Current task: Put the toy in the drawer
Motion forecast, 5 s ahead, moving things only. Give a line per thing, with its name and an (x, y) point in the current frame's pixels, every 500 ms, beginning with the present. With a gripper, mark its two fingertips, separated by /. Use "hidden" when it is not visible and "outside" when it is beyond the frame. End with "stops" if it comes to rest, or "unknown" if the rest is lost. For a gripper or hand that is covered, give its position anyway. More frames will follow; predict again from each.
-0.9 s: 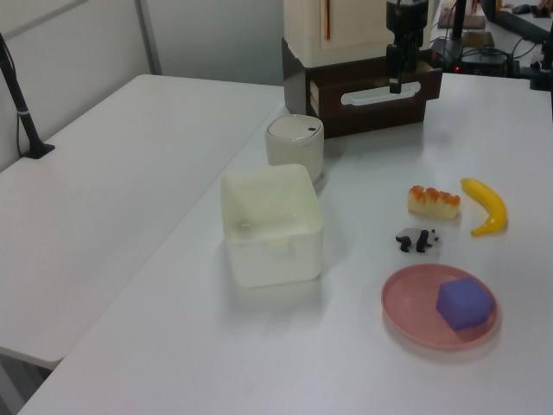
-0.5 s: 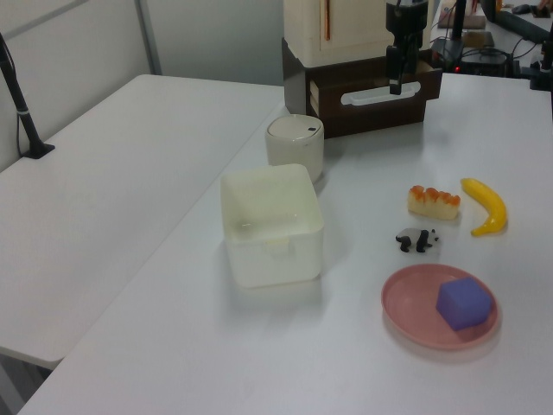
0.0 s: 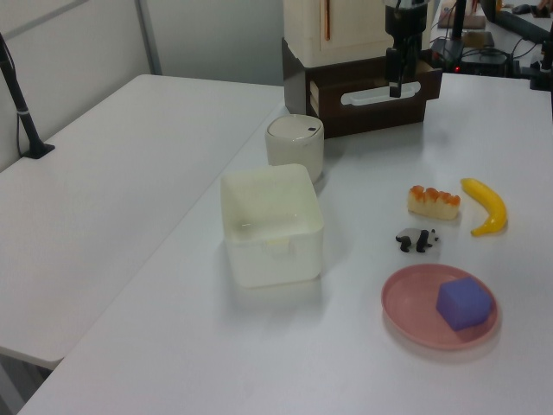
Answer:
black and white toy panda: (417, 239) (417, 239) (417, 239) (417, 239) (417, 239) (417, 239) (414, 233) (402, 211) (390, 171) (380, 117) (379, 78)
black robot gripper: (395, 96)/(410, 75) (401, 130)/(415, 108) (409, 173)/(418, 150) (413, 211)/(418, 187) (414, 227)/(417, 203) (413, 235)/(417, 217) (409, 233)/(412, 223) (397, 210)/(400, 201) (384, 169)/(389, 161) (374, 115)/(380, 108) (376, 77)/(381, 70)

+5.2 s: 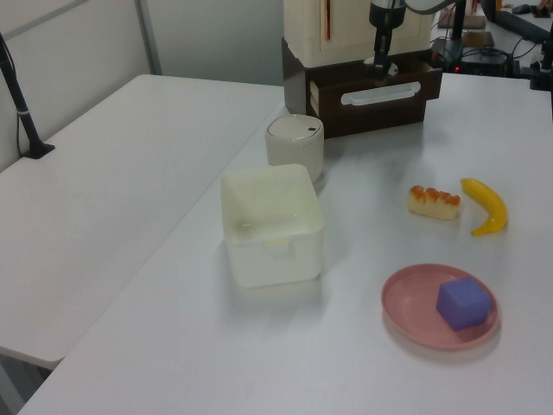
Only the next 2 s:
black and white toy panda: (380, 67) (369, 72) (361, 85) stops
black robot gripper: (378, 67)/(383, 60) (368, 68)/(374, 58) (357, 82)/(367, 64) (353, 94)/(369, 74) (369, 95)/(387, 75)

